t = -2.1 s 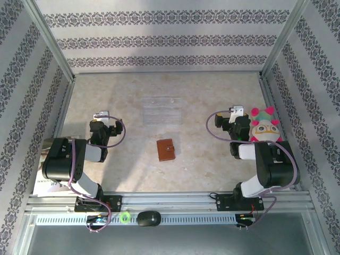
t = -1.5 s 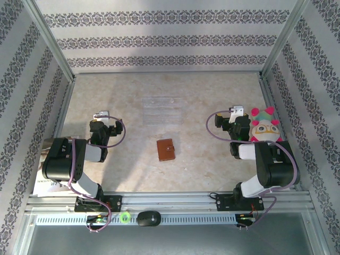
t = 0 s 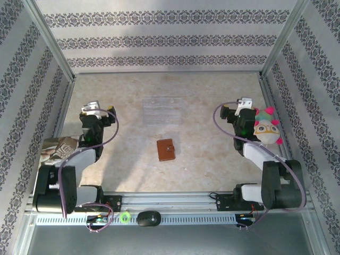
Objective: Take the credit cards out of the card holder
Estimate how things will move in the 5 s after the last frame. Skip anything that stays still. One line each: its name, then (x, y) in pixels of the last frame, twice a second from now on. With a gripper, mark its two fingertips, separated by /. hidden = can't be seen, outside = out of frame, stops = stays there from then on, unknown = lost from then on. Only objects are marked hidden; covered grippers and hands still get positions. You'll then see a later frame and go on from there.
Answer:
brown leather card holder: (166, 150) (166, 150) (166, 150) (165, 150) (162, 150) (165, 137) (157, 121) (157, 118) (160, 120) (162, 127) (160, 125)
robot's left gripper: (91, 109)/(110, 106) (89, 120)/(95, 107) (110, 115)/(116, 109) (123, 129)/(130, 123) (130, 133)/(137, 128) (139, 135)/(145, 132) (147, 126)/(149, 125) (152, 124)/(152, 124) (157, 126)/(157, 126) (159, 132)/(159, 132) (158, 130)/(158, 130)
robot's right gripper: (226, 103)/(245, 104) (221, 102)/(236, 111) (171, 137)/(183, 137) (165, 154)/(174, 153) (167, 153)/(167, 153) (168, 139)/(168, 139) (162, 125)/(163, 125) (162, 124)/(162, 124) (166, 118)/(175, 117) (156, 123)/(165, 122) (156, 123)/(163, 122)

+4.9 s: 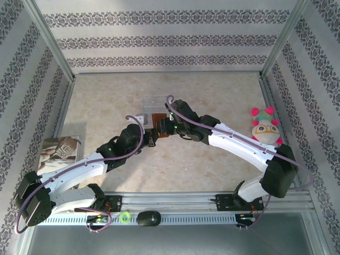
brown leather card holder: (160, 125) (158, 126) (158, 127) (159, 127) (160, 127) (162, 127) (166, 129) (175, 140) (175, 147) (169, 150) (167, 150)
robot's left gripper: (158, 130)/(158, 130) (156, 130)/(156, 130) (156, 131)/(156, 131) (157, 132)/(157, 132) (156, 133)/(156, 133) (158, 132)/(158, 132) (158, 132)/(161, 132) (151, 137)/(158, 136) (139, 139)/(145, 136) (138, 143)/(144, 140) (142, 146)/(147, 143)
robot's right gripper: (156, 123)/(163, 122) (156, 123)/(163, 123) (159, 123)/(159, 123) (172, 124)/(173, 124) (180, 119)/(190, 119) (166, 127)/(173, 125) (167, 126)/(168, 126) (178, 134)/(179, 134) (165, 147)/(169, 145) (158, 147)/(166, 143) (163, 143)/(163, 143)

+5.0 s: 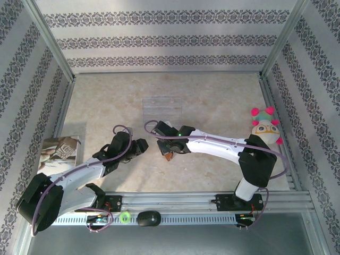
brown leather card holder: (167, 150) (167, 152) (174, 147) (172, 146) (169, 145) (167, 145) (166, 145) (167, 145) (168, 145) (170, 146) (169, 148)
robot's left gripper: (142, 146)/(147, 143) (145, 149)/(151, 146) (145, 145)/(150, 142) (150, 144)/(157, 142) (153, 142)/(159, 141) (155, 143)/(161, 142) (141, 143)/(147, 141) (135, 146)/(142, 144) (137, 148)/(143, 146) (140, 149)/(147, 147) (154, 148)/(157, 148)
robot's right gripper: (163, 143)/(163, 143) (165, 143)/(165, 142) (187, 147)/(188, 147) (186, 147)/(187, 147) (183, 144)/(190, 143) (174, 130)/(183, 128) (155, 140)/(163, 138) (152, 146)/(164, 141) (157, 146)/(164, 142) (161, 148)/(161, 148) (160, 149)/(160, 149)

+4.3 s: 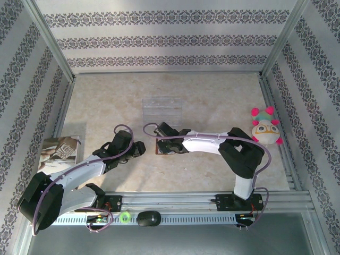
robot's left gripper: (138, 149)/(144, 146) (147, 151)/(153, 149) (160, 149)/(161, 149) (160, 153)/(160, 153) (163, 152)/(163, 152) (164, 152)/(164, 152) (164, 152)/(165, 152) (165, 152)/(165, 152) (166, 152)/(166, 152) (160, 150)/(163, 149) (159, 151)/(162, 151)
robot's right gripper: (158, 145)/(162, 143) (160, 149)/(161, 148) (160, 149)/(160, 149) (160, 149)/(160, 149) (165, 146)/(168, 145) (182, 147)/(188, 147) (171, 134)/(175, 133) (178, 150)/(180, 150) (177, 142)/(182, 141) (168, 139)/(171, 138) (167, 141)/(169, 141)

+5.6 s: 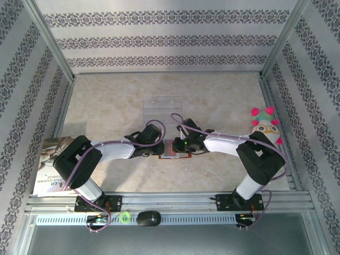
robot's left gripper: (162, 149)/(164, 149) (163, 149)/(164, 149) (161, 150)/(163, 150) (144, 143)/(152, 141) (132, 147)/(140, 145) (131, 148)/(139, 147) (131, 150)/(139, 148) (133, 150)/(141, 148) (133, 150)/(141, 148) (140, 149)/(147, 148) (153, 149)/(157, 149)
robot's right gripper: (171, 146)/(173, 146) (171, 146)/(172, 146) (171, 145)/(175, 145) (159, 146)/(165, 144) (156, 152)/(162, 148) (157, 154)/(162, 150) (160, 150)/(160, 150) (158, 150)/(164, 147) (160, 149)/(161, 148) (162, 146)/(162, 146) (161, 146)/(161, 146)

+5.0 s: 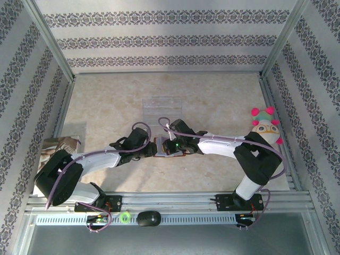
red credit card: hidden hidden (179, 149) (179, 149) (179, 149) (179, 149) (178, 149) (175, 148) (172, 149) (169, 150) (169, 150)
robot's left gripper: (153, 149)/(157, 149) (159, 147)/(163, 147) (169, 145)/(173, 145) (168, 149)/(172, 149) (171, 141)/(177, 141) (175, 149)/(180, 148) (173, 149)/(176, 148) (172, 148)/(172, 148) (168, 150)/(168, 150) stops
robot's right gripper: (161, 146)/(161, 146) (161, 147)/(164, 146) (175, 141)/(179, 141) (179, 142)/(185, 142) (179, 147)/(182, 146) (180, 148)/(183, 148) (177, 146)/(179, 146) (176, 146)/(178, 146) (176, 146)/(178, 146) (175, 145)/(179, 145) (171, 149)/(173, 148)

